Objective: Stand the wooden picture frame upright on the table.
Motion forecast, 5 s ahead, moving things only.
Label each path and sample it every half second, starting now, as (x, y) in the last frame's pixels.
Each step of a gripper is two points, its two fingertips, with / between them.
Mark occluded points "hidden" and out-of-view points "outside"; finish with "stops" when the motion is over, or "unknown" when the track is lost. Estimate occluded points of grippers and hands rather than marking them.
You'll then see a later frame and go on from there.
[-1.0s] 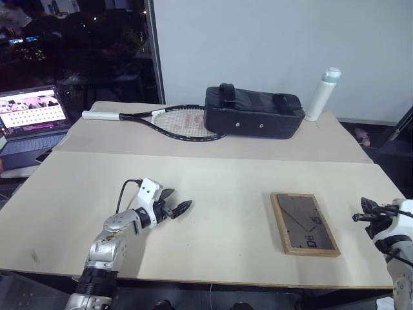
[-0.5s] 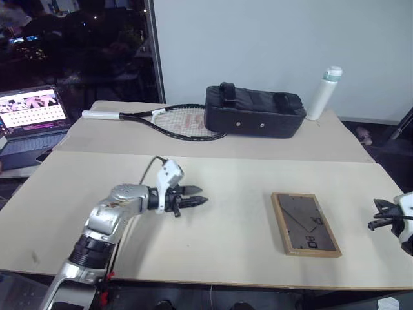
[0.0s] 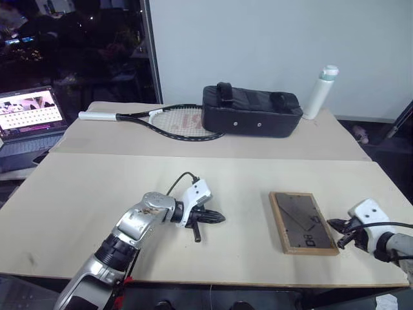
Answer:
wooden picture frame: (303, 223) (267, 219) (226, 219) (220, 220) (224, 221) (214, 223) (216, 226) (217, 216) (219, 206) (221, 198) (215, 198)
left gripper: (225, 219)/(224, 217) (214, 225)/(213, 223) (198, 229)/(197, 227) (177, 223)/(176, 224) (193, 223)/(185, 231) (217, 227)/(210, 231) (217, 242)/(213, 243) (218, 232)/(213, 234) (219, 223)/(214, 225) (218, 215)/(214, 217) (212, 215)/(208, 216)
right gripper: (327, 222)/(328, 220) (288, 219)/(290, 216) (246, 215)/(248, 213) (242, 219)/(244, 216) (247, 223)/(248, 221) (237, 234)/(238, 231) (237, 230)/(239, 227) (228, 223)/(234, 212) (219, 217)/(229, 197) (217, 217)/(232, 193) (261, 200)/(275, 180)

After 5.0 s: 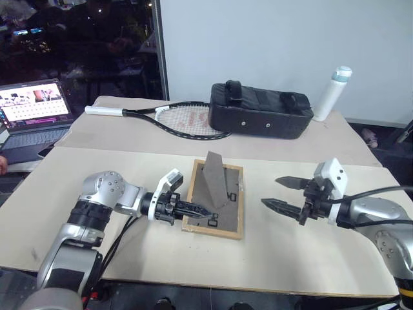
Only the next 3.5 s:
wooden picture frame: (215, 198) (219, 203) (220, 205) (221, 207) (236, 173) (261, 157) (257, 167) (256, 176)
left gripper: (212, 215)/(208, 216) (216, 214)/(212, 215) (216, 214)/(212, 215) (217, 214)/(212, 216) (191, 174)/(186, 177) (181, 174)/(177, 167) (179, 185)/(172, 176) (181, 189)/(173, 180)
right gripper: (261, 200)/(275, 180) (250, 200)/(259, 170) (248, 197)/(252, 175) (247, 194)/(245, 180) (250, 185)/(255, 174) (254, 183)/(261, 180) (250, 192)/(258, 190) (242, 209)/(254, 202)

